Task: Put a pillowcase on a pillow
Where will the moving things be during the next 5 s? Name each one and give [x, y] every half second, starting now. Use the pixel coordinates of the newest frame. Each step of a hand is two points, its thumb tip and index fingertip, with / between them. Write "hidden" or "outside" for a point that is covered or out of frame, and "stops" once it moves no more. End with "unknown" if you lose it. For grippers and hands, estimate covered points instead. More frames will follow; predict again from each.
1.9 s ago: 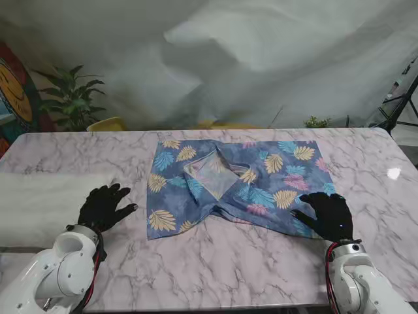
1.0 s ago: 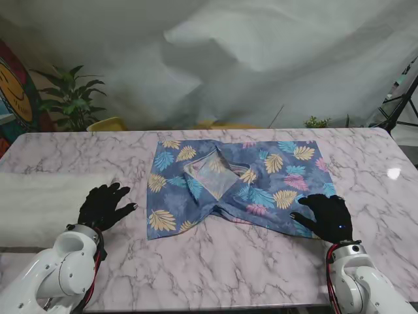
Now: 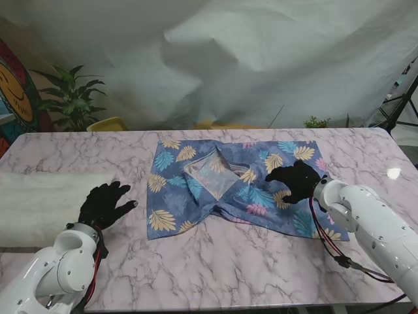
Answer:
white pillow: [33, 209] [33, 209] [33, 209] [33, 209] [33, 209] [33, 209] [33, 209] [32, 210] [32, 210] [35, 208] [53, 201]
left hand: [137, 203]/[129, 187] [141, 203]/[135, 187] [144, 203]/[138, 187] [144, 203]/[138, 187] [143, 202]/[137, 187] [145, 202]/[140, 187] [150, 202]/[146, 187] [127, 213]/[123, 191] [96, 227]/[94, 196] [76, 236]/[74, 198] [91, 227]/[90, 188]
right hand: [283, 200]/[266, 179] [267, 185]/[247, 167] [257, 185]/[235, 173] [253, 193]/[238, 185] [253, 187]/[241, 179] [261, 177]/[251, 173] [263, 179]/[254, 178] [258, 180]/[249, 179] [251, 180]/[242, 178] stops

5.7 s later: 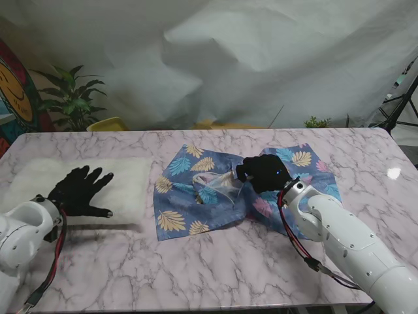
white pillow: [78, 191] [78, 191] [78, 189] [75, 187] [75, 188] [92, 188] [121, 189] [150, 190] [161, 196] [170, 194] [175, 188]
left hand: [111, 215]/[112, 175] [91, 232]/[92, 193] [89, 224]/[99, 190] [90, 212]/[102, 185] [94, 207]/[101, 187] [107, 204]/[115, 184] [128, 201]/[139, 182] [148, 198]/[163, 180] [156, 201]/[173, 184] [168, 198]/[185, 181] [175, 191]/[191, 174]
right hand: [250, 181]/[241, 180] [250, 183]/[240, 181] [252, 184]/[243, 183] [251, 186]/[242, 185] [251, 186]/[242, 185] [252, 186]/[243, 185] [253, 185]/[245, 184] [255, 184]/[246, 183] [255, 184]/[246, 183] [249, 190]/[240, 190] [244, 194]/[234, 194]

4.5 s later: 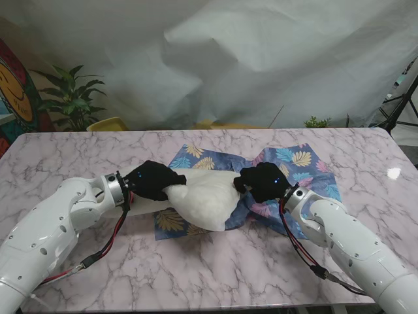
blue leaf-print pillowcase: [246, 190] [244, 190] [244, 191] [244, 193] [245, 195] [246, 198] [249, 201] [251, 202] stops
white pillow: [170, 194] [175, 188] [180, 186] [180, 185] [182, 188] [184, 191] [184, 196] stops
left hand: [168, 198]/[185, 181] [175, 191]/[191, 174] [181, 185]/[196, 168] [187, 190]/[199, 169] [195, 198]/[205, 176] [200, 206]/[209, 184] [199, 215]/[209, 195] [199, 217]/[208, 196] stops
right hand: [249, 190]/[240, 190] [244, 194]/[234, 194] [244, 200]/[234, 199] [243, 207]/[234, 207] [231, 203]/[223, 204] [227, 198]/[217, 194] [231, 196]/[220, 179] [248, 212]/[234, 187] [263, 192]/[247, 178] [257, 198]/[243, 189] [257, 187]/[249, 178]

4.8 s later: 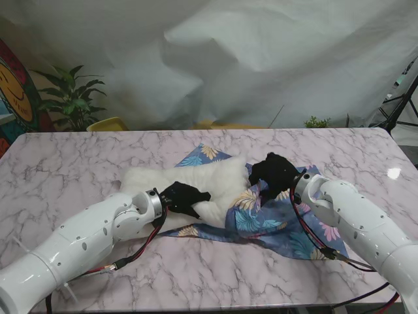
blue leaf-print pillowcase: [251, 202] [253, 203] [256, 205] [257, 205] [257, 206] [257, 203] [259, 201] [261, 201] [263, 200] [265, 199] [265, 196]
white pillow: [185, 196] [188, 199] [190, 203] [191, 203] [193, 205] [198, 203] [201, 201] [201, 200] [201, 198] [200, 196] [202, 194]
left hand: [199, 217]/[210, 197] [203, 220]/[213, 199] [208, 226]/[217, 205] [209, 228]/[217, 205] [211, 232]/[219, 210] [218, 223]/[228, 203] [223, 219]/[233, 198] [223, 218]/[233, 197] [225, 213]/[233, 193] [223, 211]/[231, 190] [225, 201]/[233, 183]
right hand: [261, 193]/[251, 183] [251, 176]/[244, 169] [252, 161]/[246, 154] [263, 158]/[259, 152] [265, 156]/[261, 149] [235, 166]/[229, 160] [229, 177]/[226, 164] [238, 188]/[237, 159] [251, 222]/[251, 198] [244, 201]/[244, 190] [227, 196]/[227, 187]

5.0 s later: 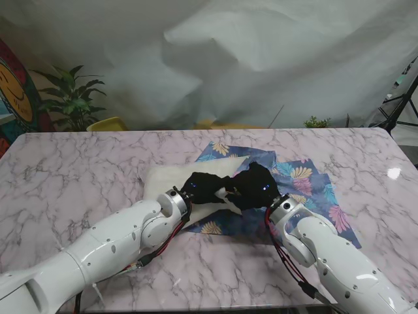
white pillow: [202, 194] [203, 194] [200, 187] [201, 189] [201, 190] [203, 190] [204, 191] [208, 192] [214, 192] [214, 193] [217, 194]
left hand: [225, 201]/[233, 183] [229, 204]/[235, 184] [218, 201]/[220, 163] [190, 217]/[197, 178] [189, 220]/[193, 181] [198, 220]/[204, 183] [205, 204]/[207, 181] [214, 195]/[215, 177] [220, 196]/[222, 177] [219, 200]/[222, 181] [225, 205]/[227, 184]
right hand: [227, 196]/[227, 187] [220, 196]/[220, 186] [230, 190]/[232, 181] [235, 189]/[237, 180] [234, 193]/[235, 184] [231, 193]/[232, 184] [221, 189]/[223, 180] [217, 188]/[219, 178] [214, 189]/[216, 180] [213, 192]/[214, 183] [226, 204]/[230, 181]

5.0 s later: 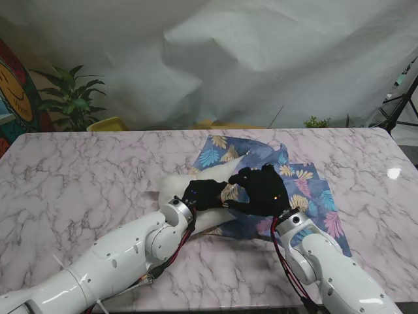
blue leaf-print pillowcase: [263, 192] [265, 194] [265, 194] [263, 186] [246, 179] [237, 175] [237, 175] [221, 174] [212, 174] stops
white pillow: [217, 194] [216, 193] [214, 198] [216, 203] [228, 212] [235, 218] [235, 218] [235, 211] [238, 209] [240, 211] [240, 206]
left hand: [225, 205]/[227, 184] [227, 204]/[229, 178] [206, 175]/[210, 156] [206, 192]/[212, 181] [215, 210]/[221, 201] [221, 217]/[225, 208] [217, 196]/[220, 188] [218, 199]/[219, 189] [219, 203]/[221, 193] stops
right hand: [226, 204]/[230, 181] [251, 203]/[257, 192] [255, 208]/[258, 200] [260, 198]/[259, 190] [257, 178]/[257, 167] [254, 166]/[257, 152] [239, 207]/[242, 194] [235, 205]/[238, 193] [242, 220]/[234, 192] [246, 255]/[229, 211] [249, 249]/[232, 215]

